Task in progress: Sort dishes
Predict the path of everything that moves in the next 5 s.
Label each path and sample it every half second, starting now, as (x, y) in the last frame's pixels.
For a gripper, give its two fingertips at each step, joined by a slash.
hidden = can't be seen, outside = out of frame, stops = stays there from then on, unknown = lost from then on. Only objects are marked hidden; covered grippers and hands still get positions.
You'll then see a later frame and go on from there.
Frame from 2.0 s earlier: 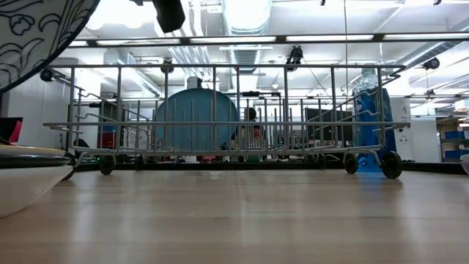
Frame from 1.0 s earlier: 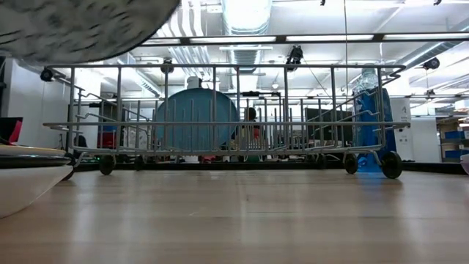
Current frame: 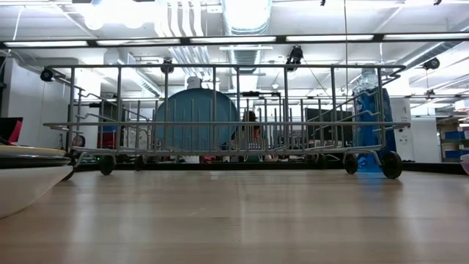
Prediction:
black and white floral plate: hidden (92, 1) hidden hidden hidden (219, 4) (227, 17) (208, 43) (190, 65) (186, 61) (185, 49)
robot's right gripper: outside outside outside outside outside outside (241, 11)/(241, 12) (217, 41)/(218, 42) (200, 63)/(201, 64) (195, 43)/(195, 42) (200, 47)/(200, 47)

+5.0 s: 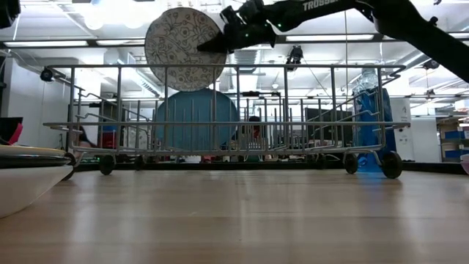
black and white floral plate: (185, 49) (224, 58) (261, 65) (272, 68) (270, 67) (269, 68) (268, 74) (268, 80) (267, 84) stops
robot's right gripper: (200, 47)/(200, 47) (234, 50)/(235, 51) (277, 53)/(278, 53) (274, 60)/(276, 61) (275, 53)/(276, 53) (276, 58)/(278, 58) (273, 68)/(274, 68) (273, 69)/(275, 69) (273, 74)/(275, 74) stops

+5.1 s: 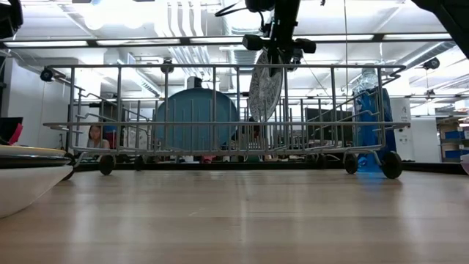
black and white floral plate: (265, 86) (264, 94) (263, 100) (262, 109) (261, 111) stops
robot's right gripper: (272, 75)/(274, 75) (271, 83)/(272, 83) (269, 89)/(271, 89) (267, 98)/(269, 98) (265, 101)/(267, 101) (262, 100)/(267, 101) (258, 99)/(267, 100) (255, 99)/(269, 101) (256, 100)/(273, 102) (256, 81)/(273, 85) (258, 47)/(273, 52)

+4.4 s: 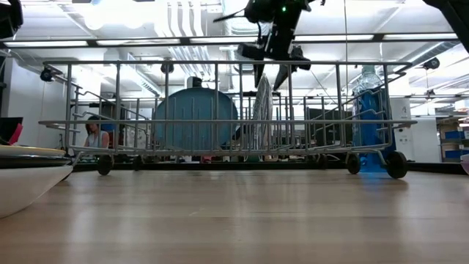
blue and yellow patterned plate: (22, 151) (22, 151) (22, 151) (22, 151) (22, 151) (22, 151) (31, 143) (37, 132) (41, 134) (42, 135) (42, 139)
black plate: (26, 161) (26, 161) (26, 161) (26, 161) (26, 161) (26, 161) (29, 160) (34, 155) (37, 155) stops
robot's right gripper: (256, 87)/(273, 90) (257, 55)/(273, 60) (253, 11)/(262, 17) outside (184, 8)/(184, 9) (133, 117)/(133, 118) (117, 116)/(119, 117) (99, 113)/(127, 138) (57, 103)/(98, 143) (76, 120)/(99, 141) (92, 129)/(95, 131)

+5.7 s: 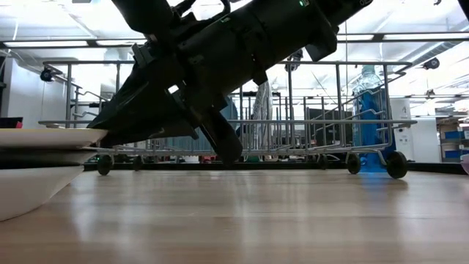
blue and yellow patterned plate: (41, 138) (41, 139) (40, 140) (42, 141) (46, 146) (34, 136) (30, 121) (30, 106) (28, 90) (26, 73) (23, 56)
white bowl: (26, 188) (26, 188) (26, 188) (29, 189) (34, 191) stops
robot's right gripper: (90, 131)/(96, 137) (92, 135)/(99, 141) (86, 135)/(93, 140) (70, 121)/(99, 149) (71, 150)/(99, 173) (85, 151)/(86, 152) (82, 126)/(83, 127) (78, 103)/(78, 103) (74, 78)/(74, 78) (72, 59)/(72, 59) (70, 42)/(70, 43)

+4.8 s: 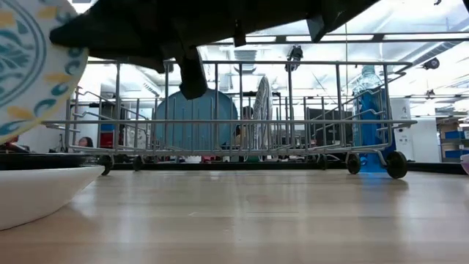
blue and yellow patterned plate: (22, 57) (23, 55) (29, 55) (34, 50) (37, 45) (44, 40) (54, 34) hidden hidden hidden hidden
robot's right gripper: (68, 50)/(68, 50) (58, 19)/(65, 26) outside/(57, 23) outside outside outside outside outside outside outside outside

